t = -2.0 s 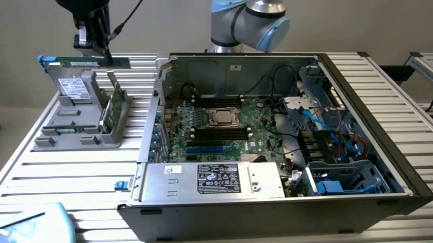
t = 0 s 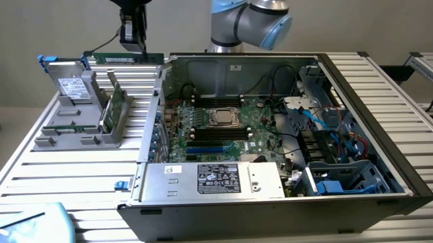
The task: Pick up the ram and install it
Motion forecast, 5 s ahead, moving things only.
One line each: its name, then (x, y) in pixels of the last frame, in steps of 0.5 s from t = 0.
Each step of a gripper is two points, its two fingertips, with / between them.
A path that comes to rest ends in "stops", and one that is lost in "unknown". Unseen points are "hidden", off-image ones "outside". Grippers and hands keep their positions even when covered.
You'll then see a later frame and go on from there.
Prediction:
green RAM stick: (129, 59) (137, 58) (145, 58) (154, 58) (163, 58) (174, 58) (184, 57) (195, 56) (205, 55) (213, 55) (217, 56)
gripper: (141, 58)/(141, 59) (149, 58)/(149, 59) (157, 58)/(157, 59) (166, 58)/(166, 59) (175, 57)/(175, 59) (185, 57)/(185, 58) (195, 57)/(195, 58) (206, 56)/(206, 57) (216, 54)/(216, 56) (224, 54)/(224, 56) (229, 55)/(229, 57)

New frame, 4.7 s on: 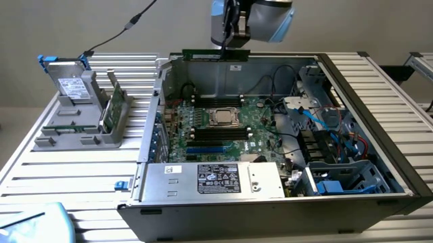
green RAM stick: (216, 55) (218, 57) (219, 59) (221, 61) (224, 63) (225, 65) (226, 66) (227, 68) stops
gripper: (227, 55)/(227, 56) (229, 56)/(229, 57) (230, 58)/(231, 59) (233, 60)/(233, 62) (235, 62)/(235, 63) (236, 64)/(236, 65) (237, 65)/(237, 67) (237, 68)/(237, 69) stops

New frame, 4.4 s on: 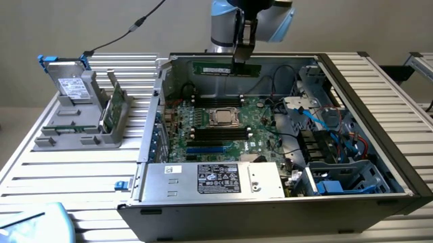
green RAM stick: (227, 70) (227, 70) (227, 70) (227, 71) (227, 72) (226, 75) (226, 78) (226, 81) (225, 85) (225, 88) (224, 91)
gripper: (237, 69)/(237, 70) (237, 70)/(237, 71) (237, 70)/(237, 71) (237, 70)/(237, 71) (237, 70)/(237, 71) (237, 73)/(237, 75) (236, 77)/(236, 78) (236, 81)/(236, 82) (235, 84)/(235, 85) (234, 87)/(235, 88) (234, 90)/(234, 91)

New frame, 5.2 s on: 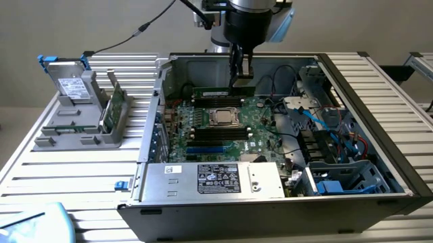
green RAM stick: (224, 92) (224, 94) (224, 96) (225, 98) (225, 99) (225, 102) (225, 105) (225, 108) (225, 110) (224, 113) (224, 115)
gripper: (234, 91)/(234, 92) (234, 93)/(234, 94) (233, 95)/(234, 96) (234, 97)/(234, 98) (235, 98)/(235, 100) (235, 101)/(235, 102) (235, 104)/(235, 105) (234, 107)/(234, 108) (234, 109)/(234, 110) (234, 112)/(234, 113) (233, 114)/(233, 115)

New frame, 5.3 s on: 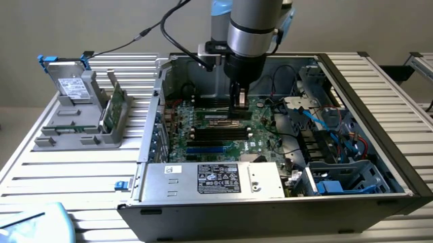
green RAM stick: (224, 115) (224, 117) (223, 119) (223, 121) (223, 123) (223, 124) (223, 125) stops
gripper: (233, 115)/(233, 116) (232, 116)/(232, 117) (232, 118)/(232, 119) (232, 120)/(232, 121) (231, 122)/(232, 123) (231, 123)/(231, 124) (231, 124)/(231, 125) stops

